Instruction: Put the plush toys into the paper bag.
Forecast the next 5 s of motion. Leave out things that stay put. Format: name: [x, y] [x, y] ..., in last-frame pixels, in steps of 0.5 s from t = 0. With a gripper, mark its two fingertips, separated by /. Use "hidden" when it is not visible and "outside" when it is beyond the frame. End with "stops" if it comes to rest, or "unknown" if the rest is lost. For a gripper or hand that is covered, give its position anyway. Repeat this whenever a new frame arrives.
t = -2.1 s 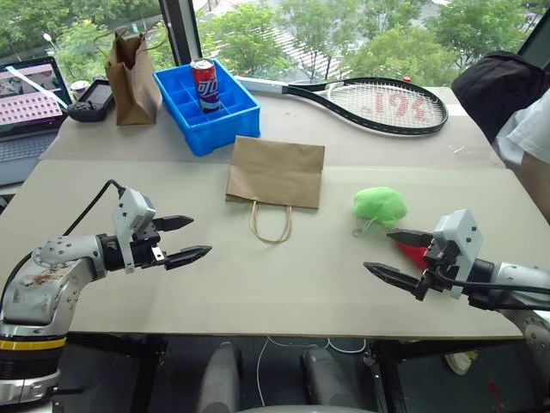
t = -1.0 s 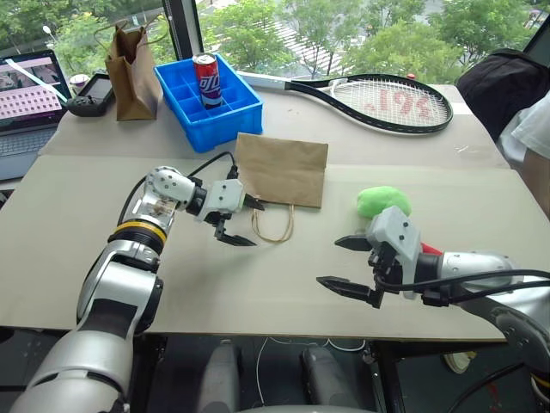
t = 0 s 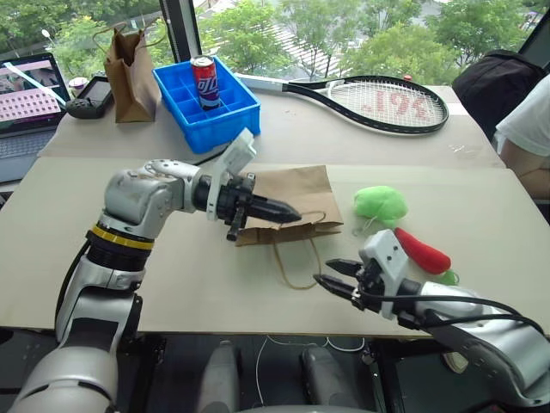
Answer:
brown paper bag: [288, 206] [299, 214] [296, 207] [292, 194] [288, 191] [290, 186] [294, 186] [294, 184] [291, 187] [287, 187] [285, 178]
green plush toy: [382, 205] [382, 205] [382, 205] [382, 205] [382, 205] hidden hidden [405, 173] [382, 148] [354, 139] [311, 184]
left gripper: [302, 216]/[301, 219] [332, 196]/[331, 198] [330, 133]/[329, 136] [319, 67]/[318, 71] [319, 84]/[318, 87] [311, 108]/[311, 110] [317, 100]/[316, 103] [321, 95]/[320, 98] [325, 94]/[324, 97] [329, 91]/[329, 93] [338, 80]/[337, 83]
right gripper: [325, 262]/[313, 276] [307, 237]/[301, 243] [302, 232]/[297, 236] [299, 232]/[295, 235] [310, 212]/[302, 219] [340, 182]/[328, 192] [374, 186]/[367, 194] [411, 169]/[407, 173] [389, 142]/[384, 146] [361, 132]/[356, 135] [317, 177]/[312, 180]

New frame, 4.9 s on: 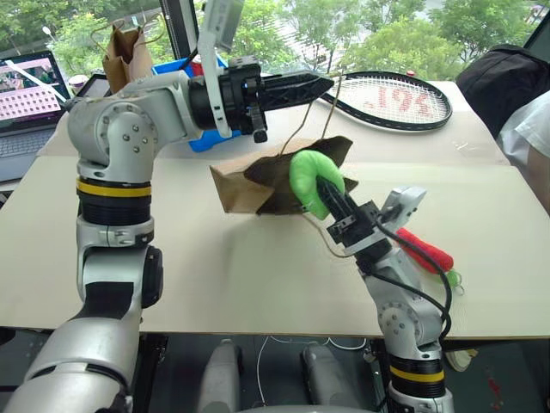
brown paper bag: [283, 177] [295, 181] [294, 189] [290, 198] [294, 203] [295, 204] [293, 201] [294, 200] [303, 198] [299, 197] [301, 193]
green plush toy: [315, 182] [294, 188] [289, 189] [298, 206] [299, 213] [301, 214] [300, 211] [301, 208] [308, 207] [303, 206] [306, 202]
red chili plush toy: [427, 255] [427, 255] [427, 255] hidden [427, 254] [420, 246] [381, 208] [321, 203] [332, 204] [330, 197] [333, 193]
left gripper: [334, 82]/[333, 84] [354, 75]/[353, 77] [349, 85]/[348, 87] [349, 122]/[348, 124] [352, 124]/[351, 126] [355, 121]/[354, 124] [363, 114]/[363, 116] [373, 116]/[372, 119] [377, 117]/[376, 120] [372, 114]/[371, 117] [363, 106]/[362, 108]
right gripper: [321, 176]/[316, 178] [300, 184]/[295, 187] [298, 181]/[285, 190] [353, 182]/[319, 213] [441, 212]/[412, 233] [426, 240]/[418, 248] [391, 206]/[386, 213] [320, 194]/[315, 200] [348, 175]/[325, 193] [399, 230]/[376, 237] [367, 237]/[357, 242]

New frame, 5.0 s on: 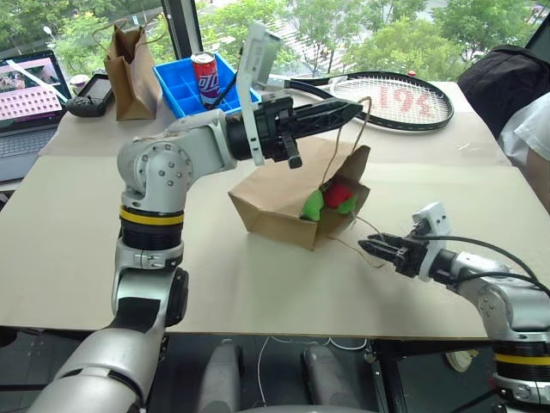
brown paper bag: [301, 193] [334, 188] [329, 201] [328, 203] [328, 203] [328, 203] [331, 200] [334, 197] [332, 219] [326, 231] [323, 236]
green plush toy: [306, 202] [332, 188] [334, 199] [334, 201] [334, 201] [334, 201] hidden hidden hidden hidden hidden
red chili plush toy: [333, 193] [351, 161] [341, 172] [339, 175] [339, 175] [339, 175] hidden hidden hidden [348, 222] [348, 222]
left gripper: [363, 106]/[362, 108] [308, 75]/[308, 78] [308, 94]/[308, 97] [288, 96]/[302, 105] [239, 171]/[247, 201] [288, 186]/[302, 217] [292, 190]/[300, 207] [297, 194]/[298, 197] [275, 201]/[274, 215] [253, 199]/[249, 228] [227, 188]/[229, 220]
right gripper: [367, 237]/[357, 242] [389, 128]/[386, 132] [390, 152]/[387, 155] [417, 120]/[412, 124] [454, 192]/[427, 208] [348, 210]/[345, 213] [353, 225]/[351, 227] [358, 239]/[356, 242] [400, 256]/[398, 258] [421, 252]/[418, 255] [433, 248]/[431, 250]

